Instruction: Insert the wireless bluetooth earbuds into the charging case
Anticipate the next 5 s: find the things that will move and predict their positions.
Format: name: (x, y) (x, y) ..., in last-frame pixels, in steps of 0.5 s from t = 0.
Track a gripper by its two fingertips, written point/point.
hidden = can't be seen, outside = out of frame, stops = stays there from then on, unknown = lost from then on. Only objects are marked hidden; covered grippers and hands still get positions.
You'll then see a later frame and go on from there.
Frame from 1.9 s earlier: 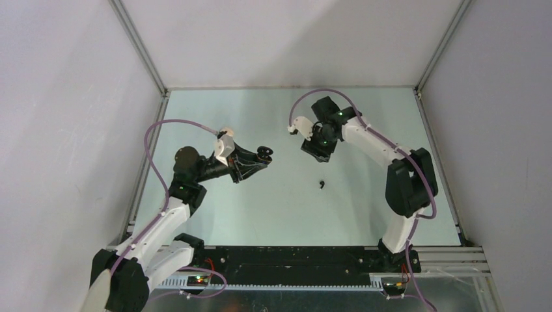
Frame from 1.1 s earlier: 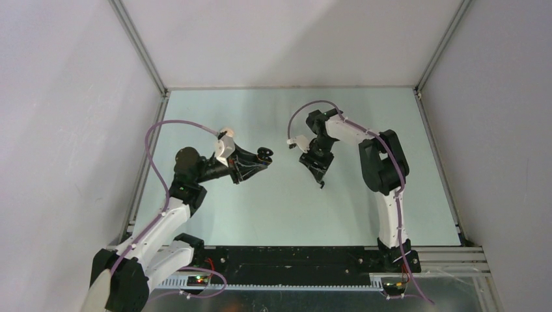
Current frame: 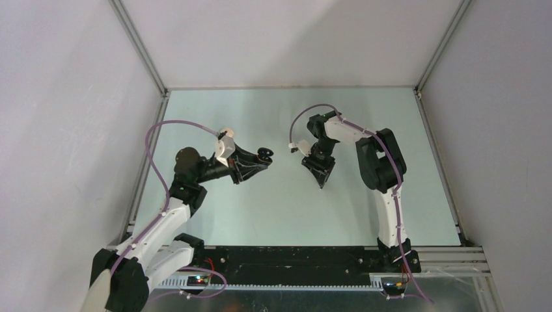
black earbud: (322, 184) (322, 186) (321, 185) (321, 170) (325, 149) (308, 155) hidden hidden hidden hidden hidden
robot's right gripper: (321, 186)/(324, 182) (321, 187)/(323, 183) (322, 186)/(323, 185) (322, 168)/(323, 166) (330, 143)/(332, 140) (305, 144)/(307, 140) (279, 150)/(281, 146) (274, 155)/(276, 151) stops

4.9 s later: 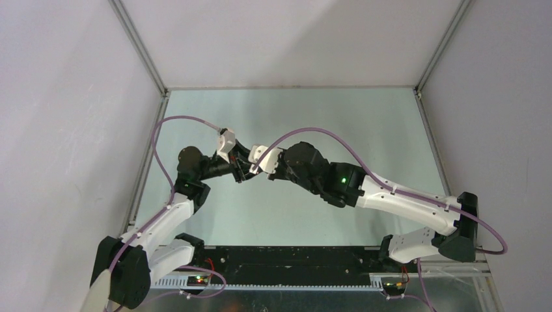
robot's right gripper: (275, 156)/(277, 153) (275, 157)/(276, 154) (274, 159)/(275, 156) (275, 160)/(276, 156) (275, 163)/(277, 156) (281, 166)/(286, 148) (284, 158)/(291, 141) (274, 161)/(280, 145) (277, 156)/(284, 140) (277, 144)/(286, 128) (270, 149)/(277, 134)

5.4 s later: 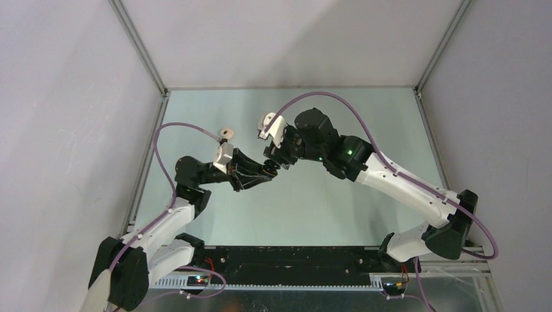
black charging case: (271, 167) (270, 170) (271, 167) (271, 161) (272, 160) (273, 164) (274, 167) (275, 168) (274, 168) (276, 169) (300, 151)
robot's left gripper: (271, 171)/(271, 177) (272, 172)/(272, 178) (272, 168)/(272, 174) (273, 160)/(274, 165) (274, 161)/(275, 167) (275, 164)/(275, 169) (276, 169)/(277, 174) (277, 170)/(277, 175) (277, 170)/(277, 176) (274, 158)/(277, 179) (262, 147)/(273, 163)
robot's right gripper: (267, 156)/(273, 140) (267, 163)/(271, 147) (284, 153)/(292, 132) (287, 165)/(291, 147) (279, 169)/(279, 152) (278, 173)/(275, 159) (274, 175)/(273, 166) (279, 179)/(276, 168) (277, 175)/(276, 169) (282, 174)/(281, 169) (299, 155)/(300, 150)

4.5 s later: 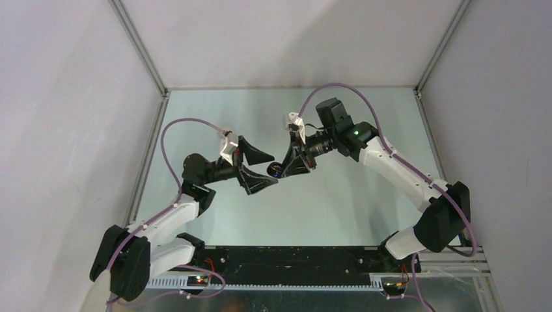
black charging case: (275, 170) (299, 152) (323, 141) (337, 133) (345, 130) stops
robot's left gripper: (274, 158)/(277, 179) (262, 147)/(273, 164) (253, 138)/(266, 156) (242, 129)/(257, 150) (229, 138)/(245, 158) (208, 145)/(228, 163) (164, 155)/(196, 164) (158, 163)/(191, 167) stops
robot's right gripper: (282, 174)/(281, 169) (299, 155)/(299, 151) (325, 145)/(327, 143) (335, 141)/(338, 141) (345, 134)/(354, 133) (362, 134)/(382, 133) (379, 149)/(410, 138) (377, 163)/(407, 156) (386, 157)/(417, 155) stops

